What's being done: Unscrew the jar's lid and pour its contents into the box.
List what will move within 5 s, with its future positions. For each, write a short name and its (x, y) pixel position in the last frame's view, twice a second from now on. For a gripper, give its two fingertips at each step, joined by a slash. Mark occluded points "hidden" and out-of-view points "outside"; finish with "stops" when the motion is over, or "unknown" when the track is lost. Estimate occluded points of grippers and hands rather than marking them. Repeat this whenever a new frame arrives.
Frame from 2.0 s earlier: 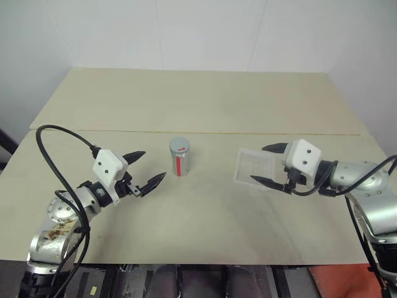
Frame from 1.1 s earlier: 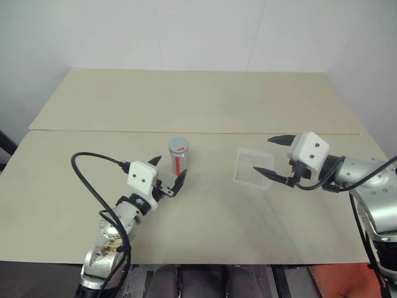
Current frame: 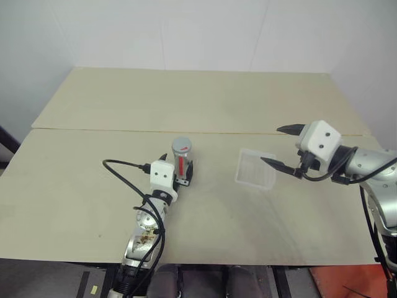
silver jar with red stripe: (181, 160) (181, 160) (180, 159) (174, 154) (187, 151) (200, 155) (208, 163) (210, 165) (211, 168) (215, 171) (220, 172)
gray lid with red arrow: (180, 145) (180, 145) (179, 145) (173, 140) (185, 138) (200, 143) (209, 152) (210, 153) (211, 157) (215, 159) (220, 161)
left gripper: (167, 153)/(192, 160) (169, 148)/(195, 154) (170, 150)/(188, 153) (166, 144)/(184, 147) (180, 143)/(196, 150) (194, 147)/(209, 158) (201, 154)/(217, 168) (203, 156)/(218, 170) (204, 160)/(219, 174) (208, 162)/(223, 176) (213, 162)/(227, 177)
right gripper: (277, 130)/(261, 158) (277, 129)/(261, 156) (277, 126)/(260, 154) (263, 123)/(244, 150) (226, 120)/(203, 141) (215, 127)/(189, 144) (219, 137)/(192, 151) (215, 141)/(193, 153) (211, 145)/(195, 161) (211, 147)/(202, 169) (213, 149)/(210, 178)

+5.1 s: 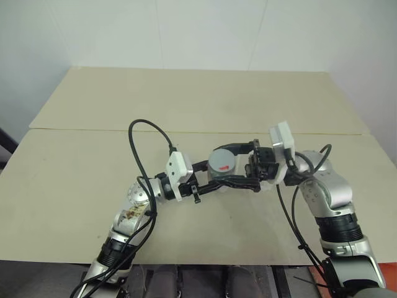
silver jar with red stripe: (221, 172) (218, 168) (215, 157) (215, 156) (215, 156) (217, 160) (220, 165) (222, 165) stops
gray lid with red arrow: (221, 161) (218, 157) (216, 145) (216, 145) (216, 144) (218, 149) (221, 155) (223, 155) (226, 155) stops
left gripper: (214, 162)/(228, 178) (212, 157)/(227, 172) (208, 147)/(223, 161) (208, 147)/(223, 161) (208, 147)/(223, 161) (210, 150)/(225, 164) (214, 156)/(229, 169) (216, 156)/(232, 169) stops
right gripper: (213, 150)/(212, 179) (229, 135)/(219, 164) (230, 127)/(202, 147) (225, 129)/(202, 145) (221, 132)/(201, 145) (219, 136)/(203, 152) (220, 141)/(212, 162) (226, 139)/(224, 164) (232, 138)/(235, 166) (232, 136)/(234, 166) (217, 130)/(210, 161)

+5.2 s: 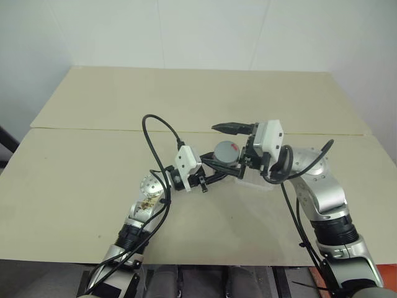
right gripper: (212, 127)/(200, 159) (225, 131)/(213, 161) (241, 136)/(228, 165) (231, 137)/(219, 168) (221, 132)/(208, 162) (234, 133)/(221, 161) (247, 139)/(234, 167) (239, 141)/(227, 170) (223, 140)/(213, 169) (223, 143)/(214, 166) (226, 138)/(217, 160)

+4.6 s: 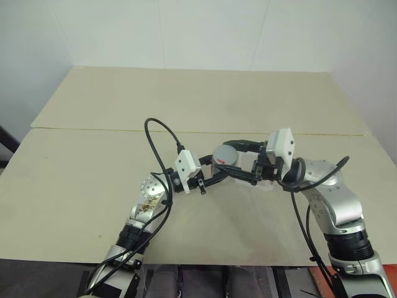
silver jar with red stripe: (223, 166) (223, 168) (222, 168) (223, 163) (232, 144) (242, 138) (251, 139) (260, 139) (241, 134) (217, 142) (207, 152)
gray lid with red arrow: (225, 156) (235, 151) (287, 151) (300, 182) (301, 196) (302, 198) (303, 198) (304, 198) (303, 197) (300, 196) (298, 195)
small brown pellet: hidden hidden hidden hidden hidden hidden hidden (263, 171) (263, 165) (259, 164) (257, 164)
left gripper: (218, 156)/(234, 169) (219, 158)/(234, 172) (217, 159)/(233, 173) (219, 154)/(234, 167) (228, 136)/(240, 149) (241, 132)/(248, 143) (255, 137)/(260, 142) (268, 142)/(272, 140) (240, 132)/(250, 137) (211, 137)/(226, 144) (196, 148)/(213, 156)
right gripper: (223, 143)/(215, 165) (233, 139)/(224, 159) (289, 143)/(274, 153) (302, 175)/(286, 180) (309, 174)/(286, 185) (309, 169)/(284, 183) (306, 172)/(280, 188) (303, 175)/(277, 192) (303, 173)/(277, 188) (297, 172)/(273, 187) (293, 171)/(269, 187)

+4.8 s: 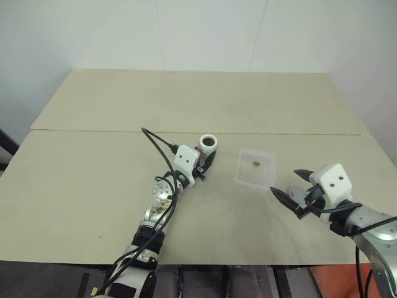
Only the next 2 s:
left gripper: (200, 145)/(216, 151) (187, 154)/(205, 166) (174, 163)/(193, 180) (138, 162)/(156, 185) (131, 171)/(149, 196)
right gripper: (293, 171)/(270, 187) (291, 170)/(268, 186) (288, 169)/(267, 186) (298, 155)/(283, 179) (288, 157)/(277, 182)

